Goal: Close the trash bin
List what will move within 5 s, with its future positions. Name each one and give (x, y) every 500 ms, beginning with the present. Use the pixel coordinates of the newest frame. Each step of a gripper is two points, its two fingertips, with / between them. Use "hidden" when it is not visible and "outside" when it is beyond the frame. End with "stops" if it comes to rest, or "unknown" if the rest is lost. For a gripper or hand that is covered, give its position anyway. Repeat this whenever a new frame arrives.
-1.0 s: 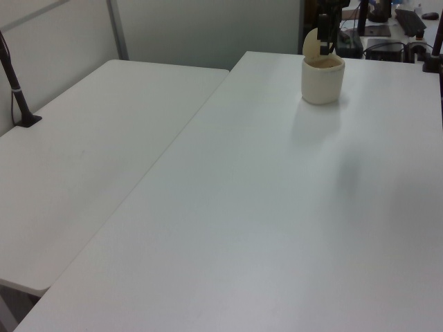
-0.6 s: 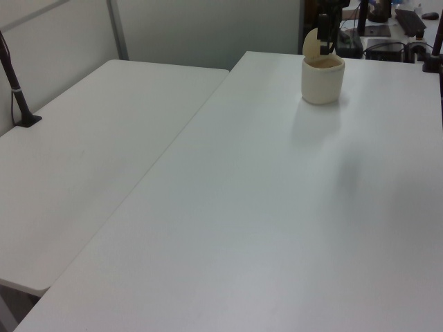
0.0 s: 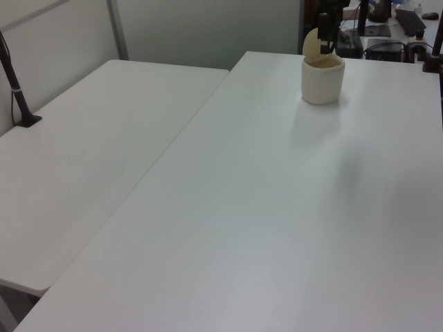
cream trash bin lid: (318, 42) (318, 42) (318, 42) (318, 42) (318, 42) (319, 42) (319, 44) (322, 53) (323, 59) stops
gripper: (333, 43)/(325, 55) (332, 47)/(328, 52) (324, 33)/(323, 34) (315, 23)/(314, 24) (319, 20)/(317, 20) (319, 22)/(317, 22) (318, 34)/(316, 34) (323, 50)/(322, 50) (321, 64)/(320, 64) (321, 65)/(319, 65) (325, 51)/(323, 52)

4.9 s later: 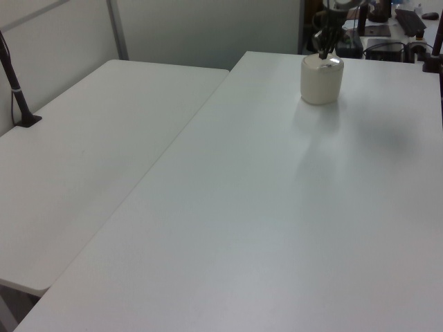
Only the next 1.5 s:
gripper: (322, 60)/(321, 60) (329, 34)/(323, 37) (325, 39)/(312, 50) (320, 52)/(308, 63)

